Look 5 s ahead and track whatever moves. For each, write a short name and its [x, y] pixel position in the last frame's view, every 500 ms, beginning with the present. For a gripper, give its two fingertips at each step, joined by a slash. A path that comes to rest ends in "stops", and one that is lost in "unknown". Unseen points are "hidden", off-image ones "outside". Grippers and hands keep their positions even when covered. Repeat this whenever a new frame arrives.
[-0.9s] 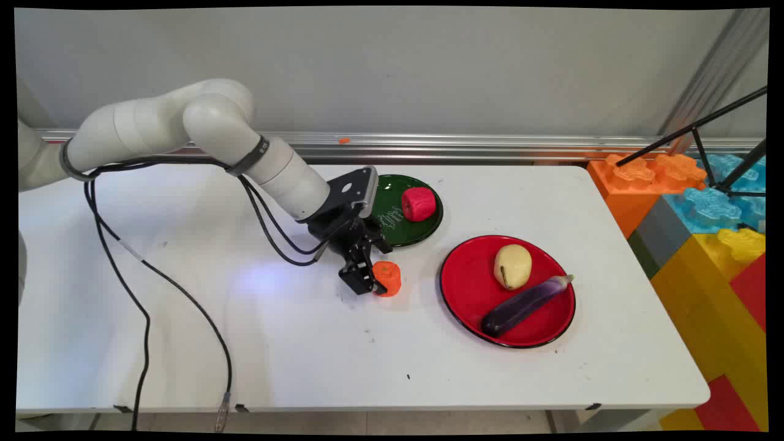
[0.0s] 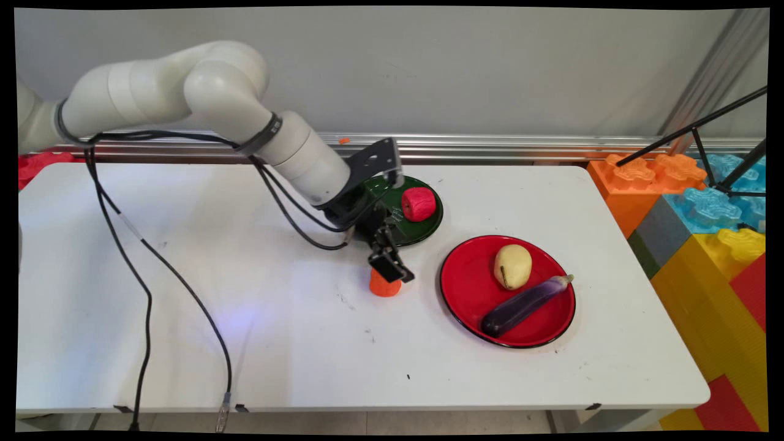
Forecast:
purple eggplant: [526, 305] [526, 305] [526, 305] [526, 305] [526, 305] [526, 305] [526, 305] [531, 300] [540, 285] [520, 281] [482, 285]
black robot gripper: [407, 279]/[401, 238] [443, 285]/[430, 244] [486, 304]/[469, 262] [518, 320]/[494, 281] [526, 326]/[503, 290] [528, 328]/[509, 298] [525, 326]/[513, 304] [529, 321]/[517, 301] [535, 304]/[524, 285] [503, 298]/[496, 278] [453, 299]/[450, 277]

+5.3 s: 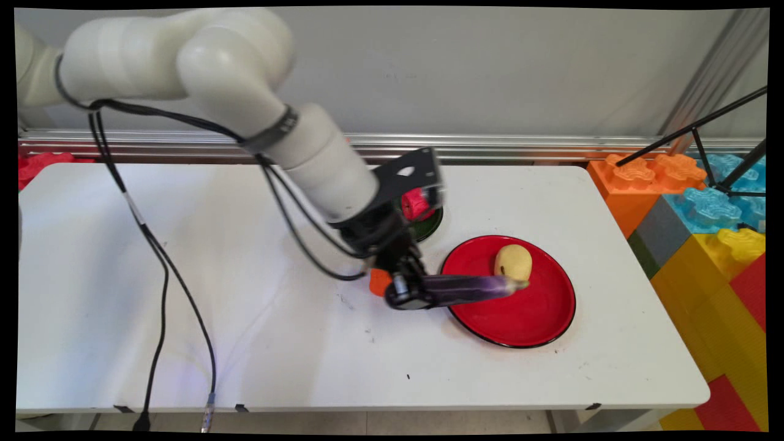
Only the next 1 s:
purple eggplant: [453, 290] [410, 301] [366, 312]
black robot gripper: [418, 304]/[418, 281] [375, 312]/[378, 289] [333, 321]/[339, 298]

